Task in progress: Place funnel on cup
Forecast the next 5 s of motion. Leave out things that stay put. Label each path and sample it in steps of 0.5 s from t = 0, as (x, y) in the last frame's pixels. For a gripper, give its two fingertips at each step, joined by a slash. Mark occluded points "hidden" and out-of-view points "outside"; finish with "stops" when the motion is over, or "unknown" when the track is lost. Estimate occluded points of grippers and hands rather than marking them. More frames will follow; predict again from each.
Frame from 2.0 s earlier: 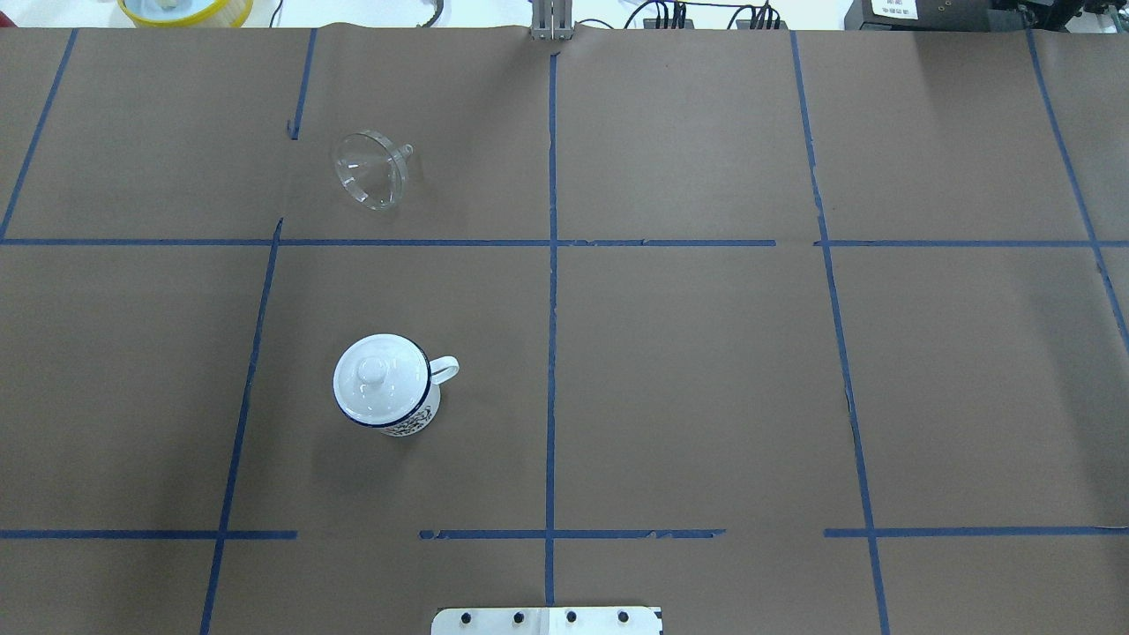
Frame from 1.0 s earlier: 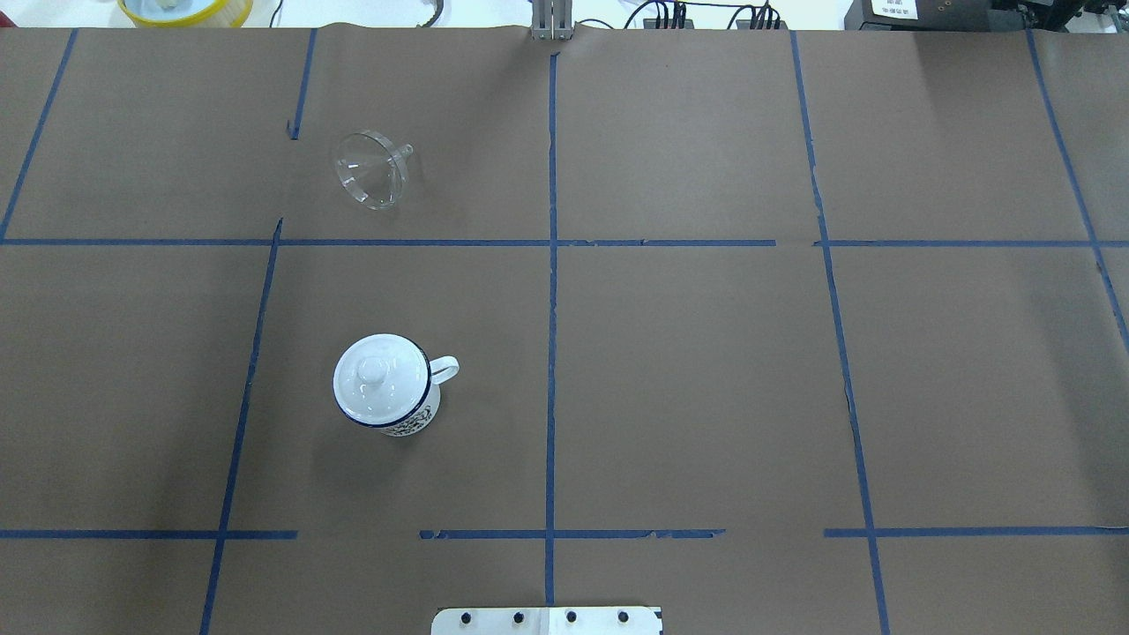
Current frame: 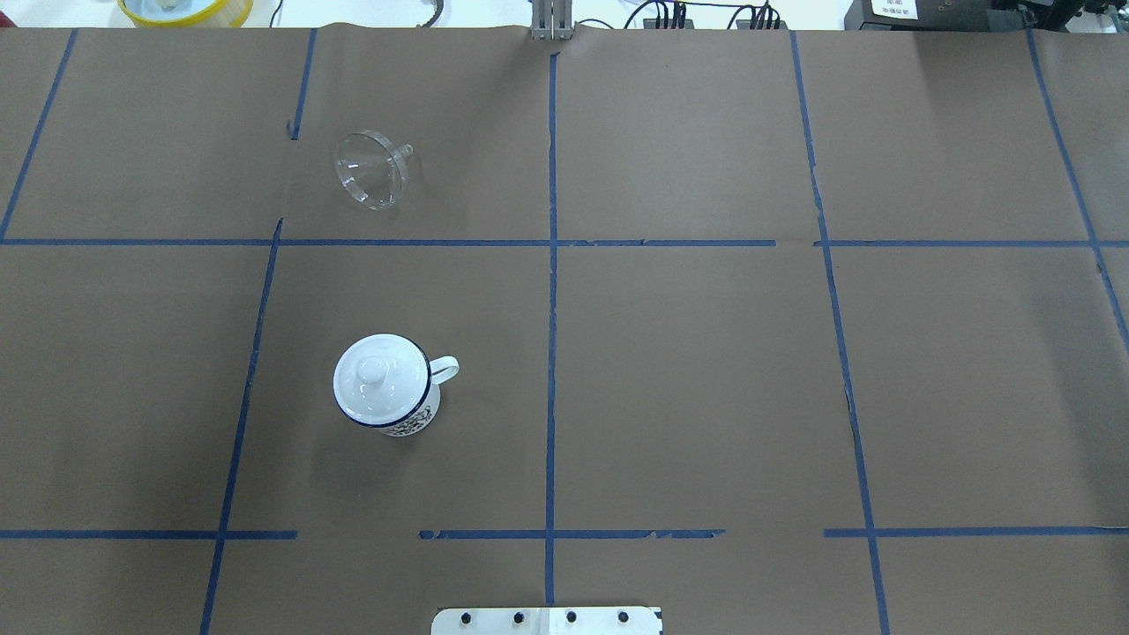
white round lid: (381, 379) (381, 379) (381, 379) (381, 379) (381, 379) (381, 379) (381, 379) (381, 379) (381, 379) (382, 379) (347, 344)
robot's left gripper: outside outside (66, 220)/(145, 194) (252, 281)/(327, 258) (316, 341)/(387, 319) (329, 362)/(396, 341) (334, 369)/(398, 349) (339, 373)/(398, 356) (344, 376)/(398, 360) (359, 374)/(389, 365) (343, 334)/(373, 324)

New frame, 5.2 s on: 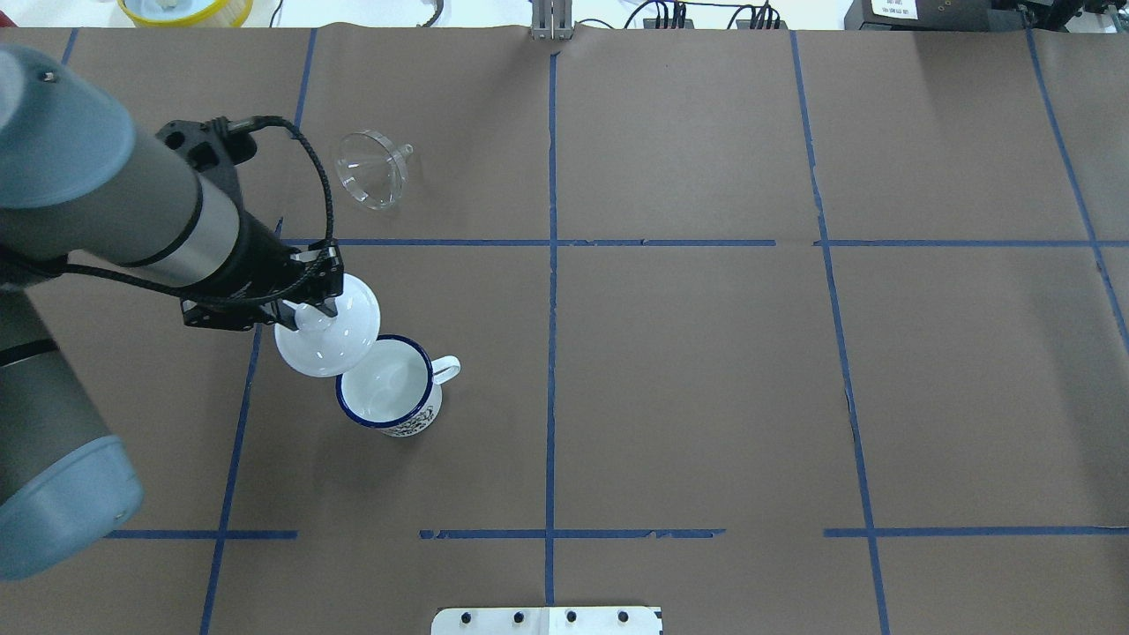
white round lid: (328, 325) (284, 414) (286, 463) stops
robot's left gripper: (304, 323)/(335, 312) (239, 421)/(270, 410) (265, 464)/(293, 454) (267, 462)/(293, 452) (246, 461)/(302, 440) (213, 398)/(282, 366) (206, 284)/(258, 237) (285, 192)/(311, 132) (322, 161)/(334, 97) (345, 153)/(347, 89) (356, 157)/(359, 96)

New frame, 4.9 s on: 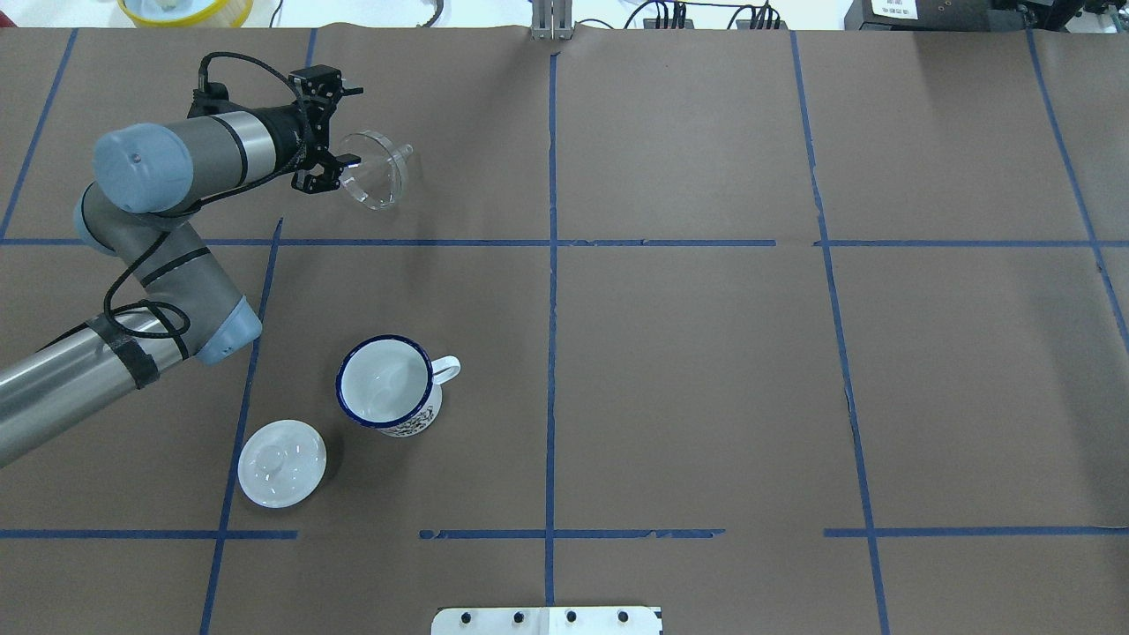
clear glass funnel: (374, 169) (374, 169) (374, 168) (378, 137) (386, 121) (350, 217) (326, 312) (348, 360) (377, 373) (381, 376) (385, 380)
robot's left gripper: (355, 156)/(358, 94) (359, 157)/(361, 103) (365, 144)/(366, 117) (370, 116)/(370, 113) (388, 74)/(389, 71) (372, 141)/(374, 137) (352, 297)/(354, 293) (378, 315)/(381, 313) (398, 328)/(400, 325) (401, 337)/(404, 335) (410, 351)/(412, 348)

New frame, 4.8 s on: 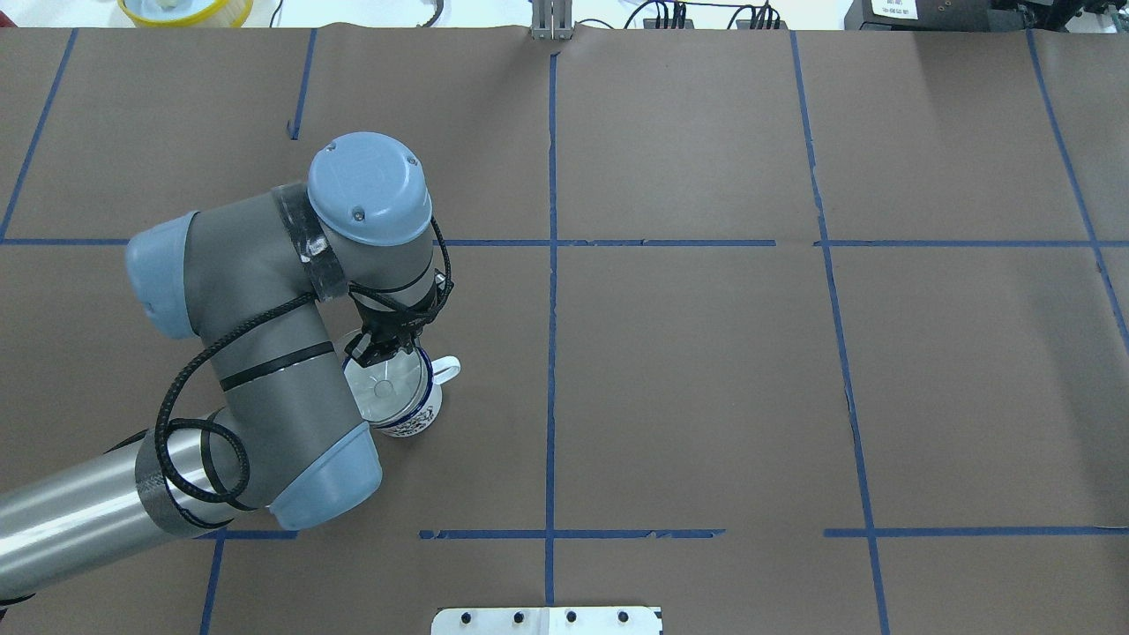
robot's left gripper: (406, 347)/(409, 345) (412, 351)/(415, 348) (412, 351)/(414, 349) (413, 349)/(416, 347) (412, 342)/(414, 340) (403, 348)/(423, 332) (366, 332)/(428, 292) (237, 226)/(312, 202) (9, 179)/(88, 175) outside outside

